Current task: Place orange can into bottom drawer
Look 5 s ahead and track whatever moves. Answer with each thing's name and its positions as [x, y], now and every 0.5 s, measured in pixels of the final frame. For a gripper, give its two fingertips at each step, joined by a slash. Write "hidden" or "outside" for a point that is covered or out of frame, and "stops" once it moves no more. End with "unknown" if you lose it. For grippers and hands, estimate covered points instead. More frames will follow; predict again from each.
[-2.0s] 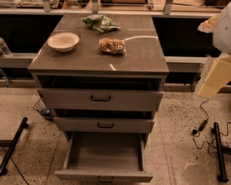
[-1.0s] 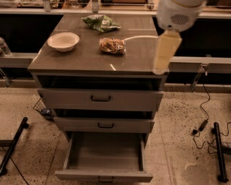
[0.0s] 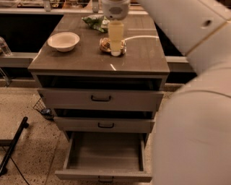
orange can: [113, 46] [113, 46] [113, 46] [113, 46] [113, 46] [113, 47] [119, 48] [129, 49] [139, 51] [140, 68] [140, 88]
robot gripper: [115, 54]/[117, 39] [108, 53]/[110, 38] [103, 54]/[107, 38] [99, 57]/[105, 40] [99, 59]/[105, 42] [101, 57]/[105, 44] [107, 57]/[109, 46] [115, 58]/[115, 47] [122, 59]/[121, 48] [125, 77]/[123, 65] [126, 96]/[125, 84]

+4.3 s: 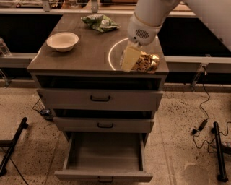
orange can: [140, 62] [140, 82] [140, 102] [139, 118] [139, 124] [133, 142] [125, 157] [120, 158] [119, 159] [118, 159] [116, 158]
robot gripper: [125, 71]/[123, 59] [126, 90]/[125, 78] [127, 110]/[126, 98] [127, 125]/[126, 114] [127, 130]/[126, 119] [123, 148]/[122, 137] [117, 162]/[115, 152] [112, 163]/[111, 152] [111, 162]/[110, 152] [111, 162]/[110, 152] [109, 161]/[108, 151]

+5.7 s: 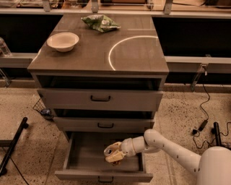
orange can: [113, 156] [112, 156] [110, 155] [111, 153] [111, 152] [115, 155] [121, 159] [122, 160] [121, 159] [120, 157] [118, 155]
robot gripper: [107, 160]/[105, 150] [106, 160]/[105, 150] [106, 158]/[104, 148] [107, 156]/[105, 146] [108, 155]/[106, 145] [112, 158]/[110, 147] [118, 161]/[117, 150] [120, 163]/[118, 151] [119, 163]/[117, 150] [117, 162]/[116, 150] [116, 161]/[115, 149]

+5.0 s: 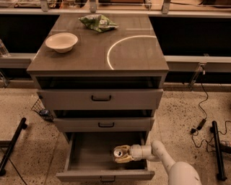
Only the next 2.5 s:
orange can: [118, 155] [118, 153] [112, 158] [106, 164] stops
robot gripper: [116, 161]/[115, 149] [115, 159]/[115, 146] [118, 163]/[117, 142] [121, 168]/[120, 137] [125, 167]/[124, 137] [127, 167]/[127, 136]

